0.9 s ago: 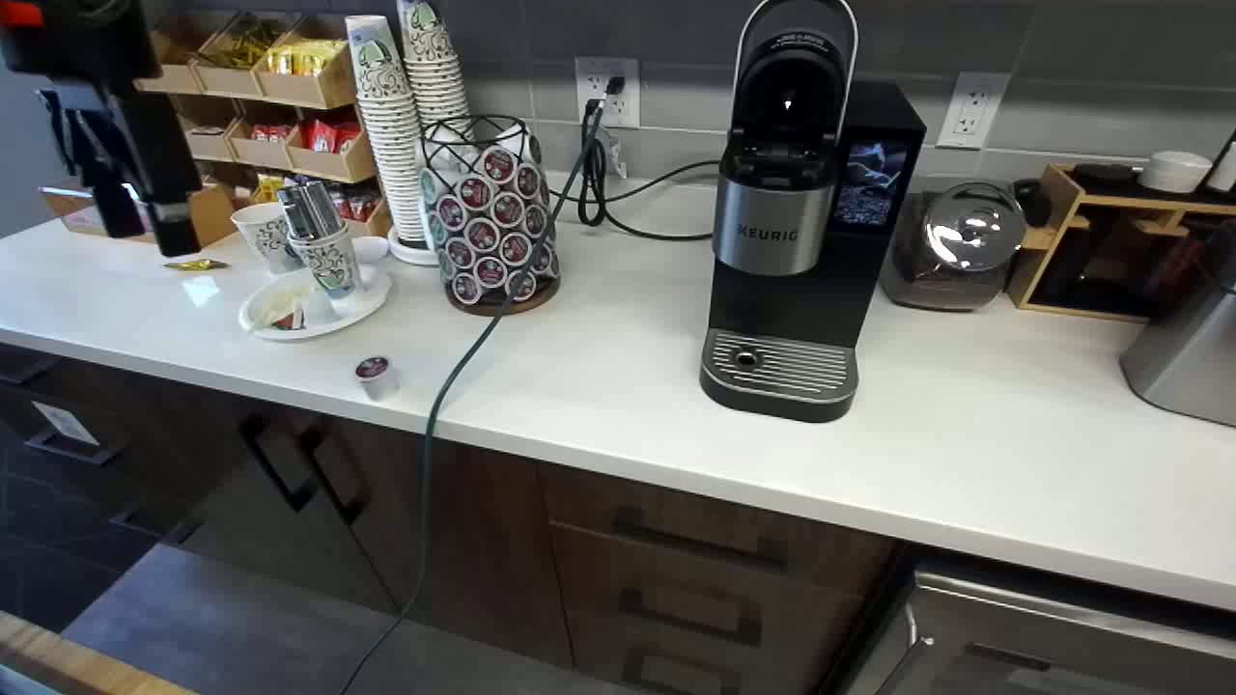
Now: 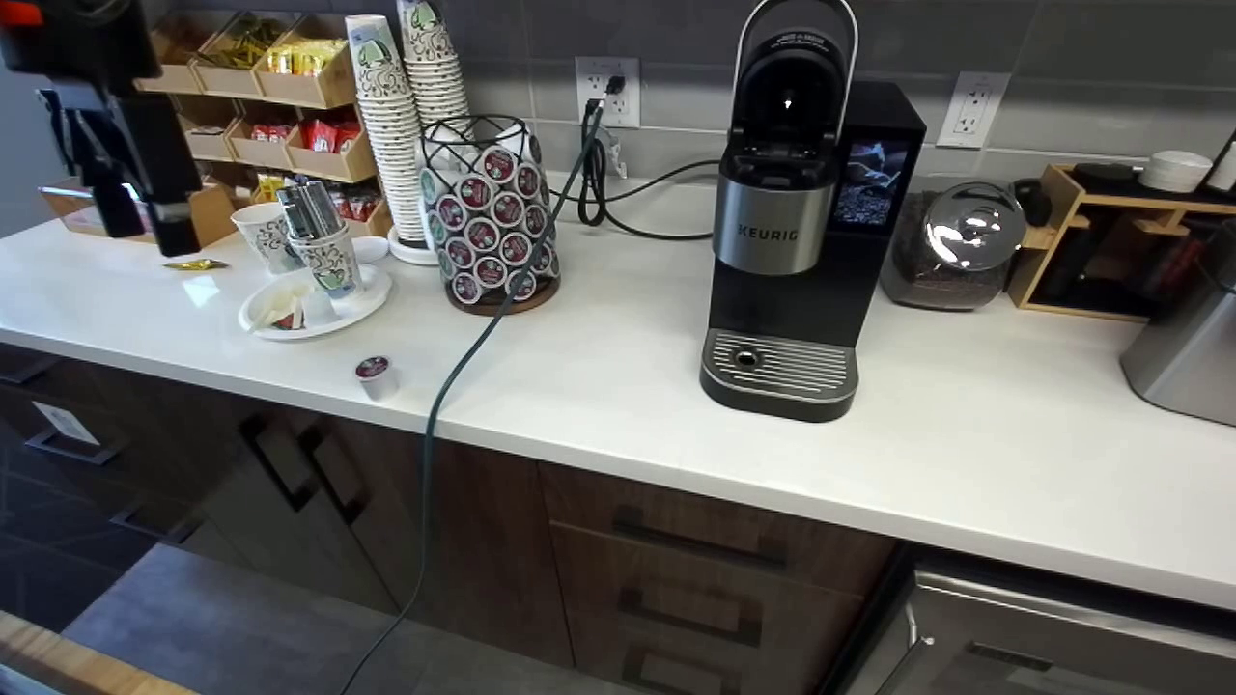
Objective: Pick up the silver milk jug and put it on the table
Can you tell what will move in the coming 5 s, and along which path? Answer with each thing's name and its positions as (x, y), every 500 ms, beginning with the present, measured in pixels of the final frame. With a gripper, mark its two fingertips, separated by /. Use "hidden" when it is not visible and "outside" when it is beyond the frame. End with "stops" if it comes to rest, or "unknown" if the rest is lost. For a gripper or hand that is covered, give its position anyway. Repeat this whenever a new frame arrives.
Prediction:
gripper: (183, 254)/(131, 238) (183, 254)/(131, 238) (183, 254)/(131, 238) (183, 254)/(131, 238) (183, 254)/(131, 238) (226, 200)/(156, 196) (246, 166)/(173, 169) (270, 171)/(200, 174) (302, 162)/(240, 172) (321, 182)/(260, 187) (323, 198)/(266, 202)

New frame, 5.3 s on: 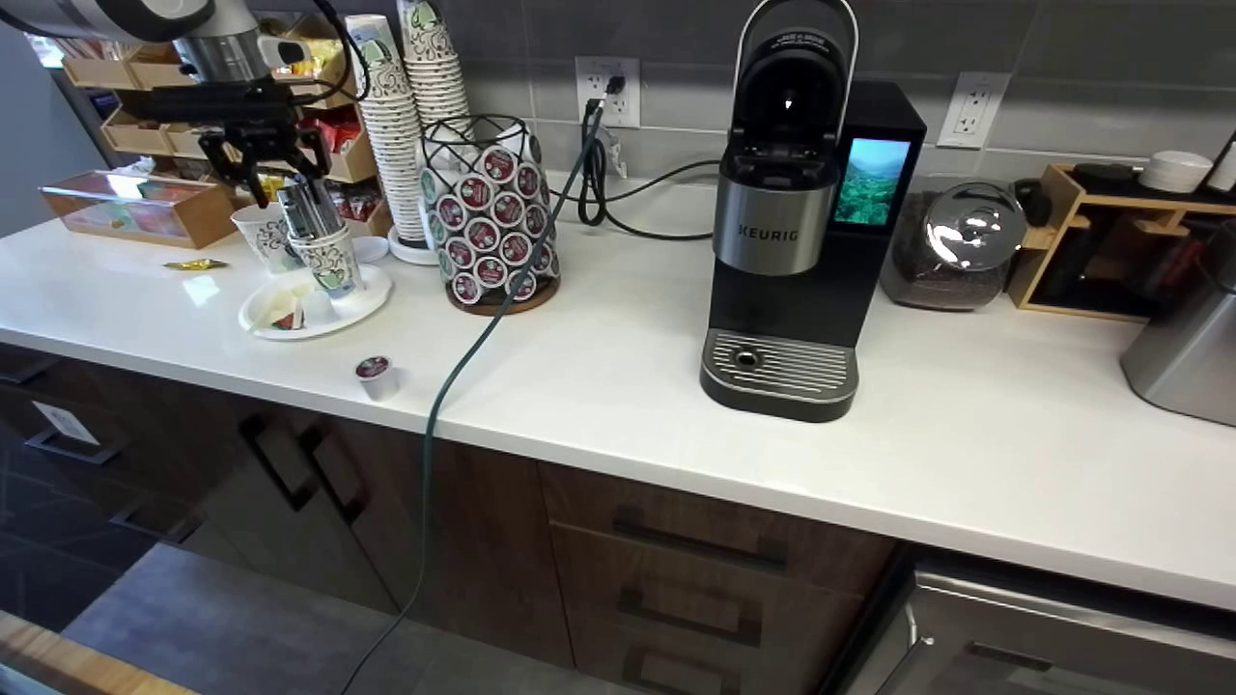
silver milk jug: (311, 214) (312, 214) (313, 212) (301, 193) (271, 183) (232, 205) (194, 227) (175, 246) (177, 263) (180, 278) (180, 278)
gripper: (319, 202)/(268, 207) (318, 203)/(280, 207) (309, 204)/(298, 205) (300, 185)/(289, 186) (248, 161)/(235, 162) (197, 207)/(183, 208) (185, 232)/(171, 233) (171, 236)/(159, 239) (191, 258)/(181, 262) (195, 258)/(167, 271) (218, 227)/(153, 249)

